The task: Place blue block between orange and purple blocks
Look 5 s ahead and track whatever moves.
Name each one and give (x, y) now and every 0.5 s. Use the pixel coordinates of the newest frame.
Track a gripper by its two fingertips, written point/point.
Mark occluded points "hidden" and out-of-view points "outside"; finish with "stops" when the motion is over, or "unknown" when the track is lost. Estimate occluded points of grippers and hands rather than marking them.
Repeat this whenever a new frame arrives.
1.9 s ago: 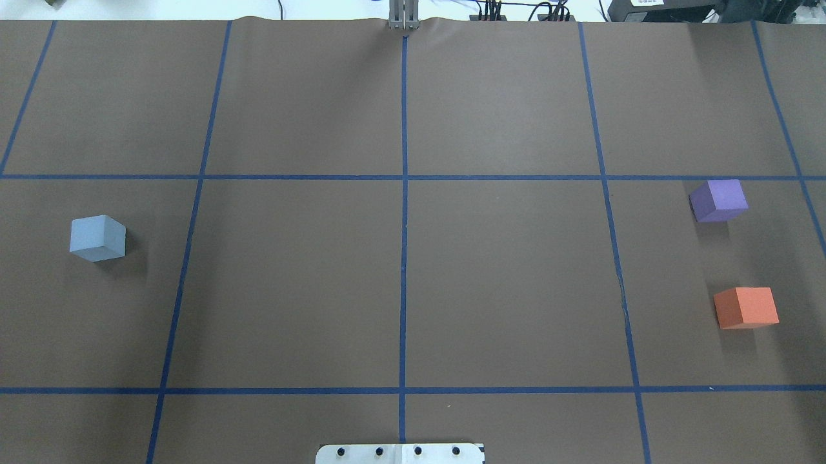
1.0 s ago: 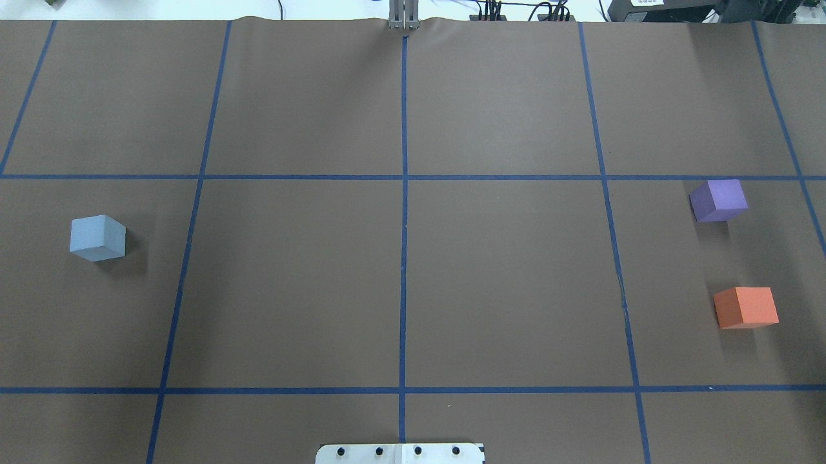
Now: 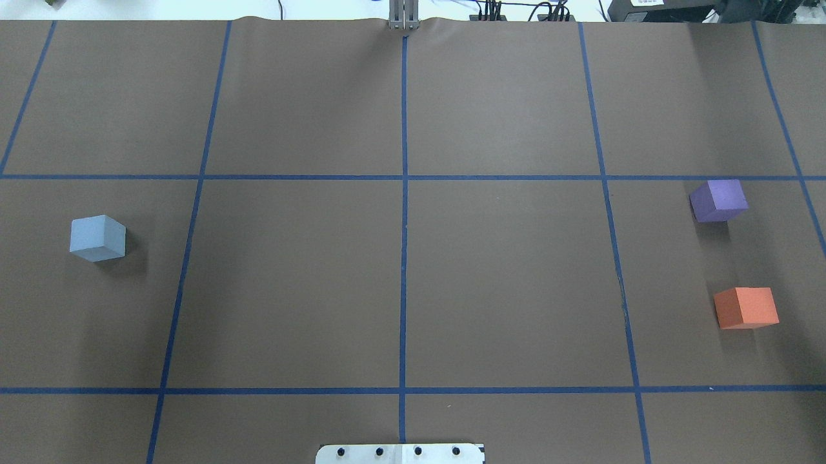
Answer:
light blue block: (98, 238) (98, 238) (98, 238) (98, 238) (100, 238) (112, 233) (179, 217) (263, 214) (316, 225) (369, 237) (400, 244)
robot's left gripper: outside outside/(29, 213) (46, 233)/(97, 232) (66, 248)/(115, 250) (78, 248)/(120, 250) (99, 240)/(128, 242) (180, 211)/(212, 212) (323, 221)/(353, 223) (373, 245)/(401, 247) (383, 251)/(415, 253) (344, 205)/(394, 207)

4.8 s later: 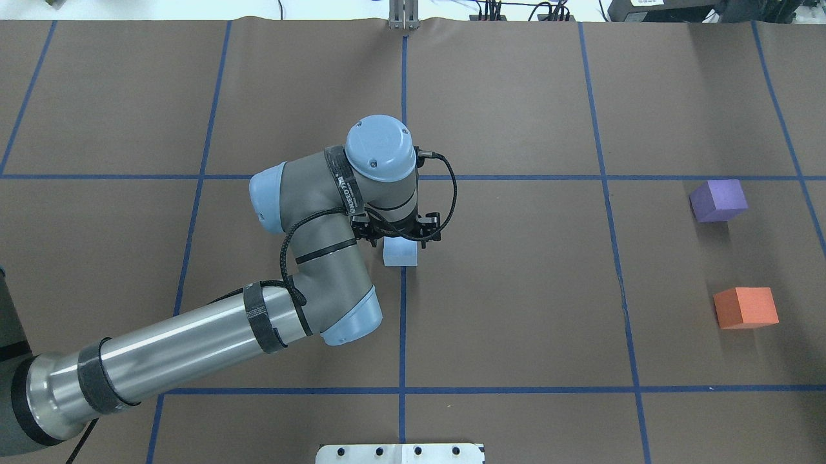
light blue block: (400, 244) (400, 244) (400, 244) (400, 244) (400, 244) (400, 244) (400, 244) (400, 244) (406, 241) (442, 230) (544, 208)
robot's left gripper: (366, 230)/(412, 230) (278, 177)/(330, 184) (89, 146)/(140, 161) outside outside outside outside outside outside outside outside
robot's right gripper: outside (806, 196)/outside (709, 190)/(754, 187) (599, 210)/(649, 210) (470, 243)/(526, 239) (389, 238)/(442, 235) (374, 233)/(424, 231) (377, 244)/(426, 241) (379, 246)/(410, 243) (416, 227)/(447, 226) (529, 199)/(560, 195)

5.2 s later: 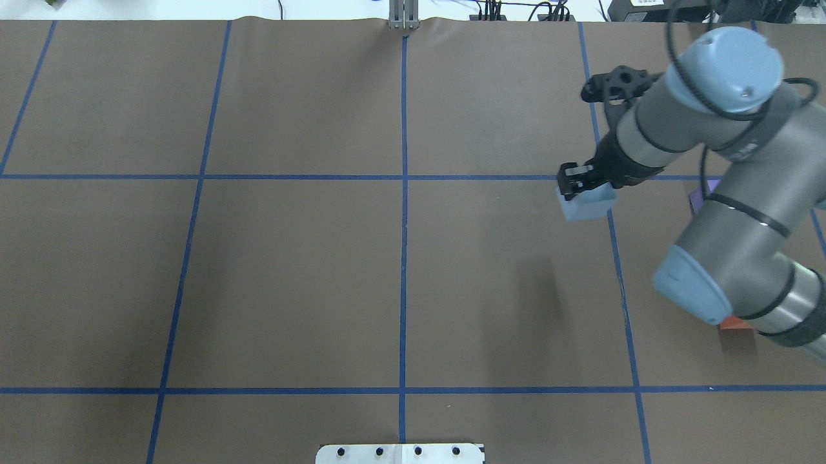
light blue block: (586, 198) (649, 214) (712, 230) (739, 241) (734, 248) stops
robot's right gripper: (594, 196)/(625, 192) (692, 218)/(722, 215) (720, 232)/(748, 233) (718, 239)/(745, 241) (710, 248)/(736, 249) (707, 246)/(746, 246) (760, 224)/(806, 220) outside outside stops

